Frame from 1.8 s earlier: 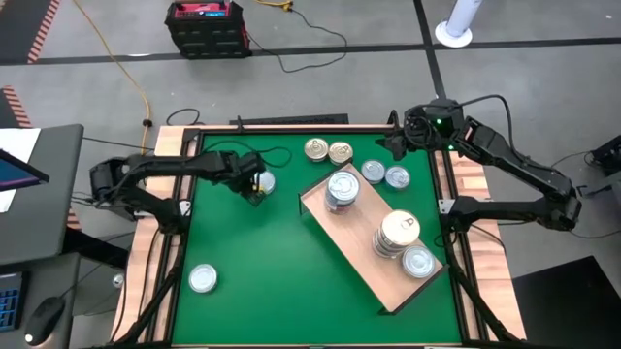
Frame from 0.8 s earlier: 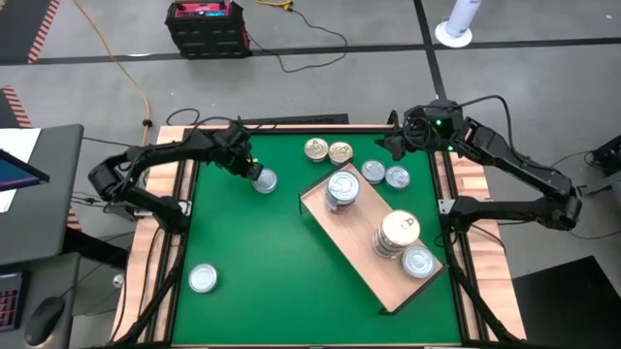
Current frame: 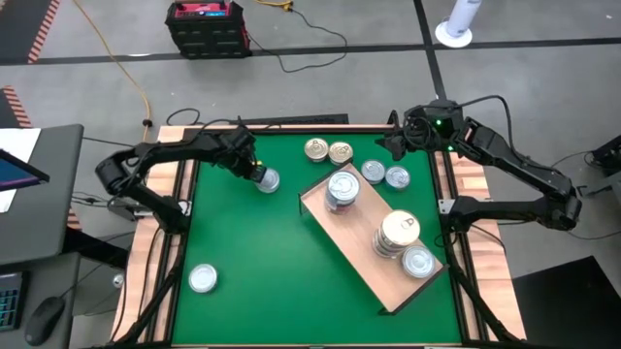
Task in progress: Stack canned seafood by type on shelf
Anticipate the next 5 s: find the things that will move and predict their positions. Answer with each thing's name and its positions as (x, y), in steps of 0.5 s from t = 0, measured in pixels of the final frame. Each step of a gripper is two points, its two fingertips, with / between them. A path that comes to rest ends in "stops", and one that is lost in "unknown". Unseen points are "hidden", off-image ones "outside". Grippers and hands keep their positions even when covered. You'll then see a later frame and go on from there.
silver can with green label: (267, 180) (270, 180) (274, 179) (274, 179) (270, 180) (264, 176) (267, 174) (279, 174) (285, 173) (284, 163) (298, 135)
robot's left gripper: (252, 175)/(254, 176) (247, 180)/(247, 180) (253, 179)/(258, 182) (261, 176)/(266, 178) (260, 181)/(261, 181) (242, 180)/(242, 180) (250, 166)/(256, 172) (275, 154)/(279, 171) (278, 165)/(279, 177) (278, 161)/(279, 167) (289, 136)/(291, 141)
robot's right gripper: (375, 141)/(384, 135) (375, 141)/(384, 135) (374, 140)/(384, 134) (374, 138)/(383, 133) (374, 139)/(383, 134) (374, 138)/(383, 133) (373, 137)/(382, 132) (367, 140)/(376, 135) (366, 141)/(376, 136) (366, 142)/(375, 137) (366, 138)/(371, 129)

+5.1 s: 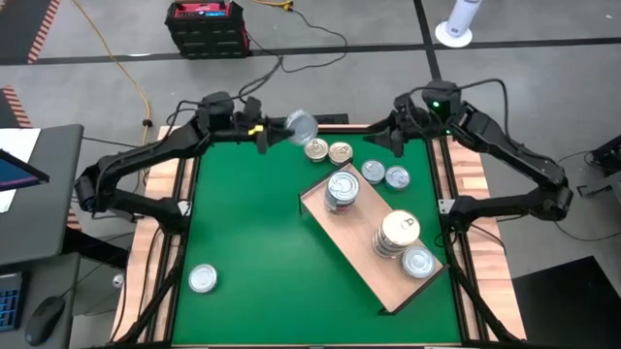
silver can with green label: (301, 128) (323, 117) (326, 123) (332, 127) (343, 130) (361, 140) (405, 181) (432, 212) (441, 241) (438, 256) (430, 258)
robot's left gripper: (293, 127)/(295, 131) (317, 118)/(317, 123) (319, 122)/(320, 128) (323, 131)/(324, 138) (324, 134)/(324, 141) (313, 124)/(315, 138) (308, 131)/(311, 143) (309, 136)/(310, 147) stops
robot's right gripper: (362, 137)/(366, 128) (345, 128)/(345, 119) (342, 123)/(341, 112) (335, 133)/(332, 121) (332, 133)/(330, 126) (363, 137)/(357, 135) (410, 183)/(402, 183) (435, 213)/(429, 211) (442, 240)/(440, 239) (438, 256)/(437, 254) (426, 257)/(425, 256)

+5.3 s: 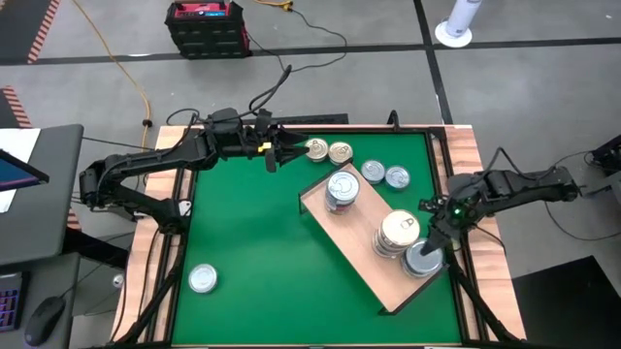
robot's left gripper: (309, 138)/(310, 149) (309, 137)/(310, 149) (306, 137)/(307, 148) (306, 142)/(306, 152) (302, 154)/(301, 163) (293, 163)/(293, 172) (289, 175)/(289, 183) (289, 176)/(291, 188) (291, 160)/(295, 171) stops
robot's right gripper: (422, 255)/(422, 253) (421, 258)/(421, 256) (423, 257)/(424, 255) (421, 255)/(424, 255) (418, 251)/(422, 250) (423, 248)/(428, 247) (421, 226)/(428, 223) (407, 191)/(421, 189) (402, 173)/(416, 172) (401, 173)/(410, 172) (410, 172)/(410, 172)

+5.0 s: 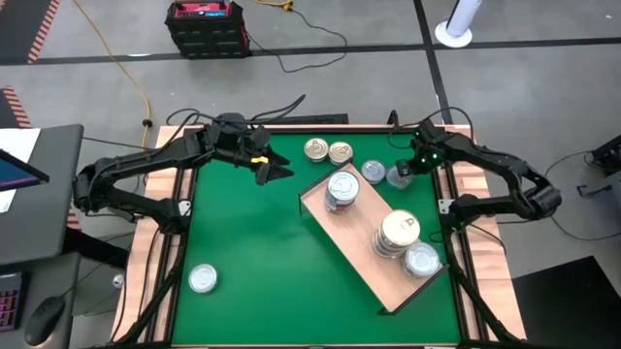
robot's right gripper: (410, 172)/(410, 172) (408, 168)/(411, 168) (407, 173)/(410, 172) (410, 172)/(411, 172) (417, 174)/(417, 174) (405, 174)/(409, 172) (403, 182)/(406, 181) (400, 195)/(402, 194) (402, 181)/(405, 180) (405, 182)/(407, 182) (417, 187)/(417, 187)

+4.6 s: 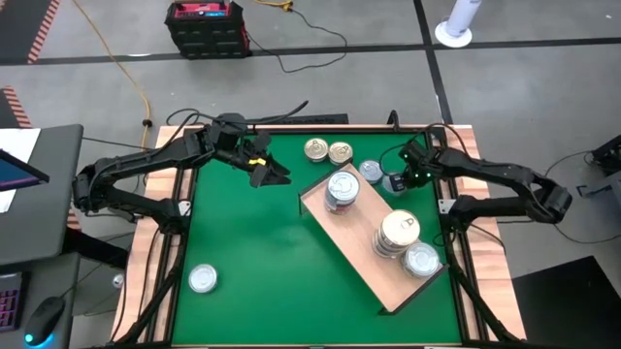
silver can with blue label: (394, 183) (400, 179) (406, 175) (408, 176) (408, 177) (406, 176) (406, 175) (405, 174) (402, 173) (399, 172) (397, 175)
robot's right gripper: (406, 184)/(408, 183) (418, 187)/(418, 187) (418, 176)/(419, 176) (405, 173)/(412, 165) (409, 184)/(412, 165) (414, 179)/(411, 161) (412, 181)/(408, 164) (407, 177)/(402, 164) (410, 185)/(404, 171) (410, 182)/(406, 173) (411, 180)/(411, 172)

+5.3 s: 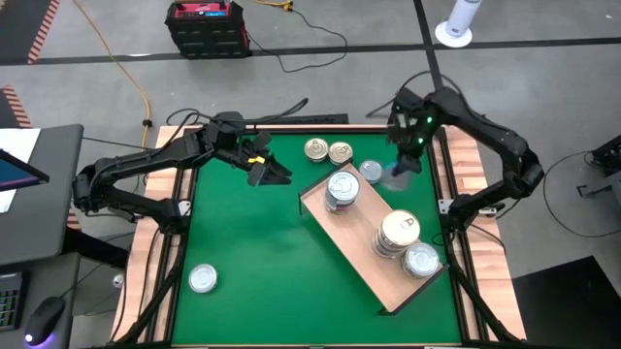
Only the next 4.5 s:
silver can with blue label: (396, 177) (380, 159) (357, 164) (347, 174) (345, 180) (347, 179) (350, 182) (346, 182) (342, 183) (340, 184)
robot's left gripper: (292, 174)/(291, 182) (300, 156)/(300, 169) (300, 150)/(306, 169) (305, 158)/(310, 177) (315, 163)/(320, 183) (318, 167)/(320, 188) (319, 166)/(321, 186) (316, 177)/(319, 196) (315, 185)/(317, 204) (315, 187)/(316, 205)
robot's right gripper: (393, 175)/(394, 170) (380, 152)/(378, 152) (353, 154)/(352, 155) (346, 167)/(347, 166) (343, 174)/(345, 173) (345, 173)/(347, 172) (341, 171)/(345, 169) (336, 169)/(340, 167) (333, 169)/(336, 166) (329, 172)/(333, 169)

